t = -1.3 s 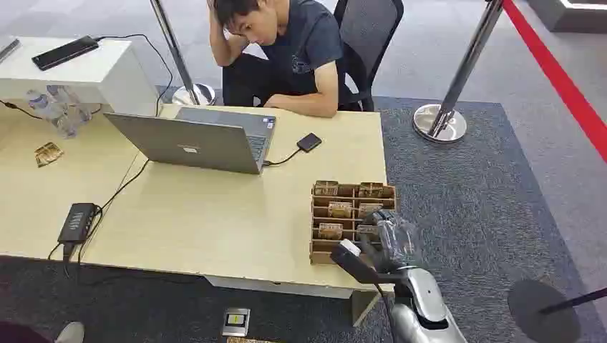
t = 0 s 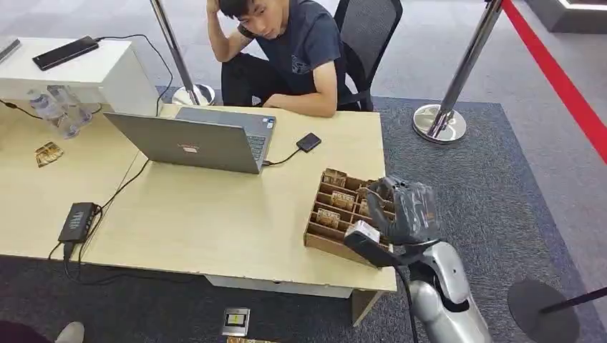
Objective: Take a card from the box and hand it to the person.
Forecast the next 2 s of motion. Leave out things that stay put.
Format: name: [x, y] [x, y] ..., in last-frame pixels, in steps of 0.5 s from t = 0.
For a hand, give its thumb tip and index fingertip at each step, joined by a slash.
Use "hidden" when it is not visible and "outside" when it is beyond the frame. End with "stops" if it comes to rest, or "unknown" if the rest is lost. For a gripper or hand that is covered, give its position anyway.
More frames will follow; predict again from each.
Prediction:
small gold printed card: [374, 210] [344, 169] [315, 127] hidden hidden
robot hand: [368, 194]/[370, 185] [338, 160]/[340, 149] [307, 126]/[311, 113] [316, 149]/[344, 112] [322, 162]/[363, 111]
human hand on the right: [260, 106]/[257, 112] [278, 116]/[277, 122] [296, 125]/[297, 132] [316, 147]/[321, 155] [328, 160]/[335, 170]

